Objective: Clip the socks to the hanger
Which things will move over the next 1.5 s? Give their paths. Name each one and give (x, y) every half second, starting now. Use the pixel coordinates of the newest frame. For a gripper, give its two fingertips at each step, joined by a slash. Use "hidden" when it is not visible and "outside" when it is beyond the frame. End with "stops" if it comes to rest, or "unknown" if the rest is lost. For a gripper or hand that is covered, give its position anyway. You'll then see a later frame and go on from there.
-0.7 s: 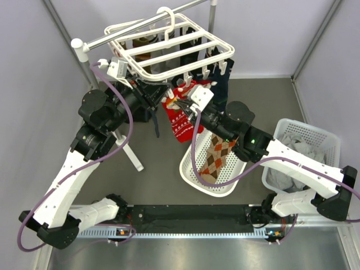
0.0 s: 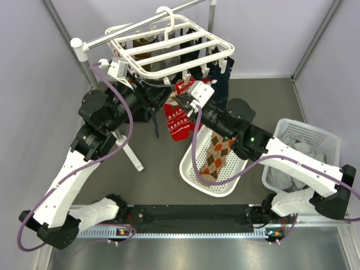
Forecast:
red patterned Christmas sock: (177, 116) (171, 115) (160, 111) (154, 108)
robot's left gripper: (164, 81)/(174, 85) (145, 89)/(162, 96) (103, 124)/(125, 123) (74, 144)/(95, 136)
robot's right gripper: (174, 96)/(174, 96) (171, 105)/(184, 90) (229, 104)/(253, 98) (273, 128)/(299, 132)

